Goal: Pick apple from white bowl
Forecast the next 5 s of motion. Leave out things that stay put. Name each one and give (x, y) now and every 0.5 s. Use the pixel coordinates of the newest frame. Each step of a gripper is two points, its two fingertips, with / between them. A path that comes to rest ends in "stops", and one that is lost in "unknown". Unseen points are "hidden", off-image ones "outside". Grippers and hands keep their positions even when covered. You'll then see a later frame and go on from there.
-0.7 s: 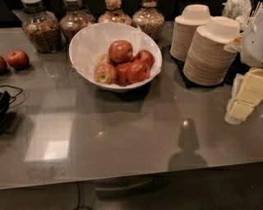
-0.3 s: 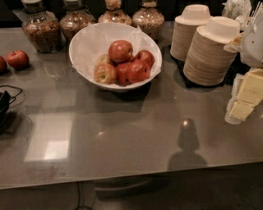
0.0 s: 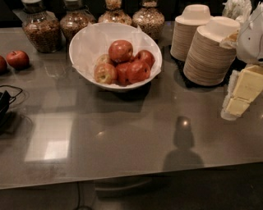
robot gripper with yellow fingers: (227, 116)/(221, 44) (209, 100)/(204, 29) (201, 94)/(198, 24) (194, 91)/(193, 22) (175, 82)/(180, 18) (160, 74)/(165, 12) (148, 70)/(151, 11) (137, 68)/(137, 17) (127, 64)/(126, 25) (125, 64)/(124, 26) (122, 63)/(122, 27)

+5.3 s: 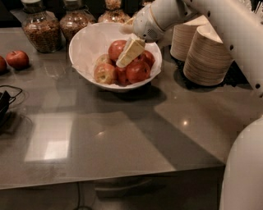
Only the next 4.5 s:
red apple: (121, 51) (121, 51) (120, 50) (120, 51) (120, 51) (117, 48) (114, 45) (115, 43) (120, 44) (119, 62)
robot gripper with yellow fingers: (120, 65)/(120, 29) (116, 66)/(116, 34) (114, 64)/(115, 39) (114, 62)/(115, 40) (114, 62)/(115, 41) (112, 59)/(112, 37) (110, 57)/(109, 34) (110, 56)/(109, 32) (115, 59)/(113, 33) (114, 79)/(111, 48)

